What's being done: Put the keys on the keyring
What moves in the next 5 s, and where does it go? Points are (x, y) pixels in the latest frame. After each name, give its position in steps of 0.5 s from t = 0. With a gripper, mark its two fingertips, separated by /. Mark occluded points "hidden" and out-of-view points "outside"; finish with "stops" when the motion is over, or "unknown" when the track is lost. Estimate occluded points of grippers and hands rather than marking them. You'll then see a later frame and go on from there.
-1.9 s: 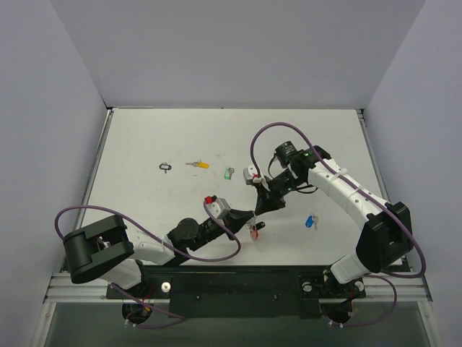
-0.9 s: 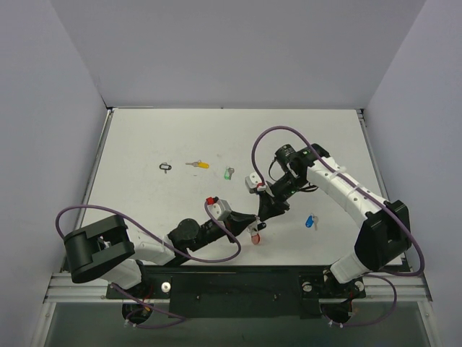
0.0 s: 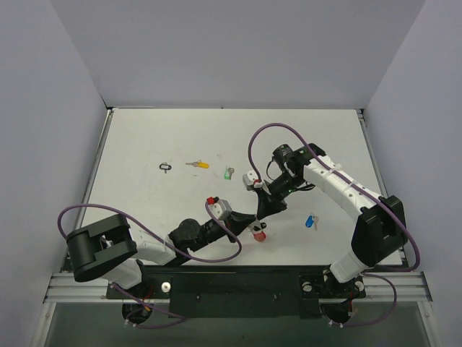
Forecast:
metal keyring with red tag: (258, 231) (258, 230) (255, 225) (255, 224) (257, 225) (257, 224) (257, 225) (257, 226) (257, 227) (258, 227) (256, 217)
robot's left gripper: (255, 216)/(255, 216) (244, 209)/(249, 217) (245, 213)/(251, 221) (256, 214)/(260, 220) (261, 213)/(263, 218) (258, 214)/(261, 219) (259, 214)/(262, 219) (260, 214)/(262, 218) (261, 214)/(263, 217) stops
robot's right gripper: (258, 219)/(257, 218) (262, 221)/(261, 219) (267, 219)/(266, 218) (267, 219)/(267, 217) (268, 219)/(268, 218) (267, 218)/(267, 217) (266, 219)/(265, 217) (265, 219)/(265, 217) (265, 219)/(264, 217) (265, 219)/(264, 217) (271, 213)/(269, 200)

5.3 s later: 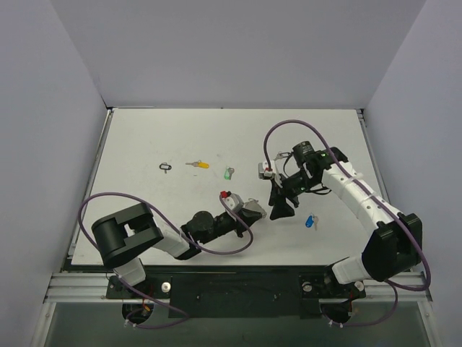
metal keyring with red tag: (254, 208) (255, 215) (260, 214) (255, 219) (260, 223) (259, 222) (256, 222) (258, 220) (266, 219) (270, 220) (271, 220)
key with black tag: hidden (254, 222) (252, 229) (249, 229) (247, 228) (247, 229) (250, 232) (250, 231) (253, 228) stops
robot's left gripper: (261, 215)/(261, 215) (257, 202)/(257, 202) (256, 202)/(256, 202) (256, 205)/(256, 205) (257, 207)/(257, 207) (257, 207)/(257, 207) (258, 207)/(258, 207) (249, 206)/(253, 212) (239, 207)/(245, 216) (252, 206)/(258, 216) (261, 209)/(265, 215)
robot's right gripper: (270, 218)/(269, 205) (267, 209)/(267, 198) (263, 205)/(263, 194) (261, 216)/(258, 207) (262, 214)/(260, 211) (261, 213)/(260, 211) (261, 212)/(261, 210) (262, 209)/(262, 208) (269, 210)/(269, 208) (277, 210)/(277, 208) (275, 211)/(275, 209)

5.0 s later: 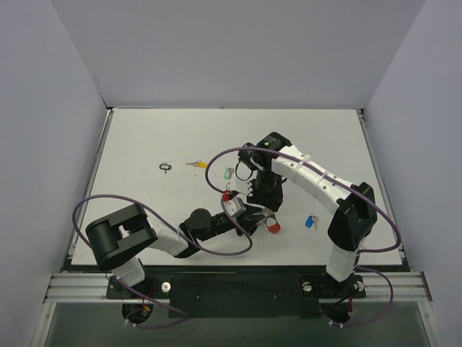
metal keyring with red tag: (271, 220) (271, 220) (270, 221) (268, 222) (267, 223) (266, 223) (265, 223) (265, 224) (262, 222) stops
robot's right gripper: (275, 211)/(275, 209) (275, 211)/(275, 209) (272, 211)/(272, 210) (272, 212)/(272, 210) (271, 212)/(271, 210) (272, 212)/(271, 210) (272, 213)/(272, 211) (273, 212)/(272, 206) (279, 220)/(275, 207) (267, 215)/(263, 204) (264, 213)/(263, 210)

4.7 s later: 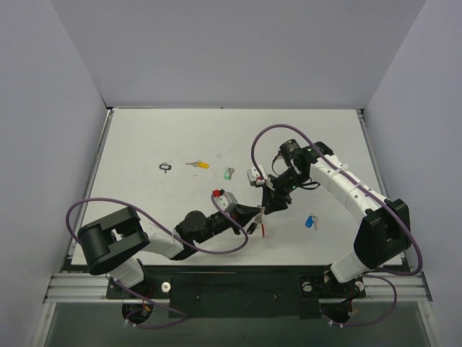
robot's left gripper: (259, 209)/(259, 209) (259, 210)/(259, 210) (247, 203)/(253, 213) (256, 205)/(261, 213) (261, 202)/(265, 210) (264, 202)/(267, 207) (265, 203)/(267, 206) (266, 204)/(266, 204) (264, 207)/(264, 207) (259, 208)/(259, 208) (258, 208)/(258, 208)
robot's right gripper: (265, 213)/(262, 207) (264, 212)/(263, 211) (271, 210)/(270, 208) (272, 206)/(271, 205) (271, 207)/(271, 205) (271, 208)/(270, 206) (271, 208)/(270, 206) (271, 208)/(270, 206) (274, 213)/(272, 204) (273, 217)/(268, 203) (263, 213)/(260, 206)

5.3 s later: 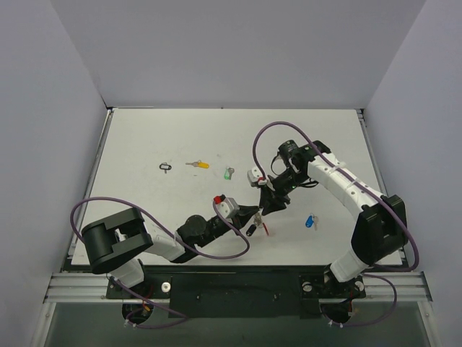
robot's left gripper: (258, 208)/(258, 208) (258, 208)/(258, 208) (250, 206)/(256, 214) (245, 203)/(255, 219) (248, 199)/(255, 210) (255, 203)/(258, 212) (263, 200)/(265, 208) (264, 203)/(266, 212) (264, 204)/(266, 213) (264, 200)/(266, 209) (264, 201)/(266, 209)
robot's right gripper: (262, 214)/(260, 208) (261, 213)/(260, 210) (264, 208)/(264, 206) (274, 209)/(273, 208) (276, 209)/(275, 207) (274, 208)/(274, 206) stops

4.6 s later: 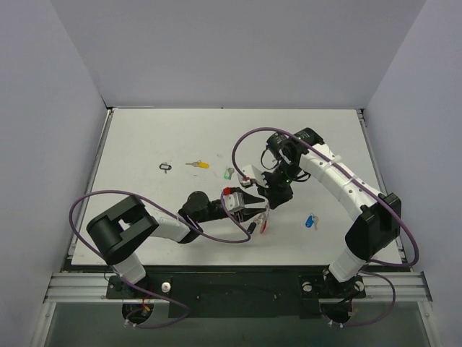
robot's left gripper: (264, 200)/(266, 209) (266, 201)/(267, 208) (268, 208)/(268, 208) (266, 207)/(266, 207) (262, 208)/(262, 208) (261, 210)/(261, 210) (260, 211)/(260, 211) (260, 211)/(260, 211) (259, 209)/(260, 212) (260, 210)/(260, 211) (260, 214)/(260, 214)
robot's right gripper: (272, 208)/(271, 207) (272, 209)/(271, 207) (272, 209)/(272, 207) (277, 207)/(275, 197) (272, 215)/(268, 201) (266, 214)/(264, 209) (265, 215)/(263, 211) (264, 213)/(263, 211) (263, 213)/(263, 211) (263, 213)/(263, 211) (267, 218)/(263, 205)

